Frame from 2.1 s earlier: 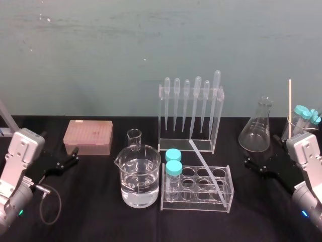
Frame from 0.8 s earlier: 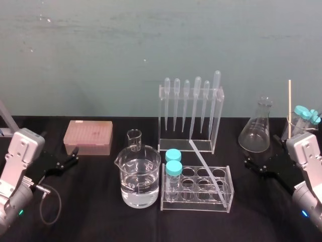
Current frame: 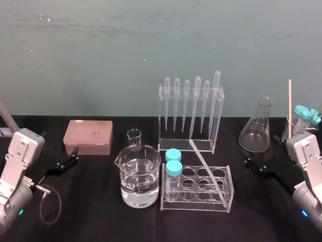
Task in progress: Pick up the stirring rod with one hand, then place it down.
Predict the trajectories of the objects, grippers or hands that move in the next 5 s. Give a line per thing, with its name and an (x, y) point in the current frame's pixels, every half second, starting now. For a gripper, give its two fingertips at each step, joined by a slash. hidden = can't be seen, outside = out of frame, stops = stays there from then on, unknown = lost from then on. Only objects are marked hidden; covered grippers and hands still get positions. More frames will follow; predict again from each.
translucent white stirring rod: (208, 173) (208, 173) (208, 173) (208, 173) (208, 173) (208, 173) (208, 173) (208, 173) (210, 169) (217, 153) (228, 139)
robot's right gripper: (244, 151)/(272, 137) (244, 151)/(272, 137) (241, 127)/(272, 110) (195, 157)/(216, 130) (189, 162)/(207, 143) (186, 166)/(204, 148) (187, 165)/(203, 149) (191, 160)/(199, 153) (196, 158)/(198, 156) (209, 131)/(211, 129) (224, 119)/(226, 117)

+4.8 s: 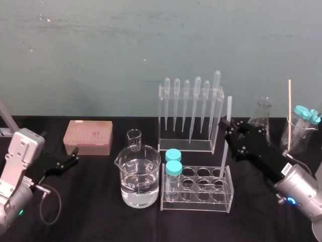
translucent white stirring rod: (226, 137) (231, 142) (233, 143) (233, 143) (233, 143) (233, 143) (233, 143) (233, 143) (232, 143) stops
robot's right gripper: (221, 119)/(223, 117) (226, 125)/(228, 123) (228, 126)/(230, 124) (228, 126)/(230, 124) (227, 126)/(230, 124) (227, 126)/(229, 124) (227, 126)/(229, 124) (227, 126)/(229, 124) (227, 126)/(229, 124) (227, 126)/(229, 124) (224, 128)/(226, 126)

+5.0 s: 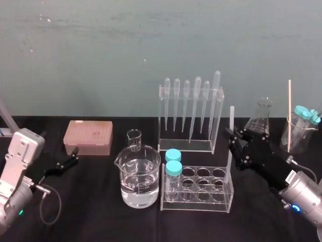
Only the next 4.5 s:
translucent white stirring rod: (230, 144) (224, 153) (218, 162) (213, 169) (214, 170) (212, 171) (211, 172) stops
robot's right gripper: (224, 128)/(226, 126) (217, 134)/(219, 132) (207, 146)/(208, 144) (205, 154)/(206, 152) (205, 154)/(207, 152) (200, 156)/(208, 147) (196, 161)/(211, 143) (210, 137)/(230, 118) (245, 138)/(269, 128) (243, 148)/(266, 139)

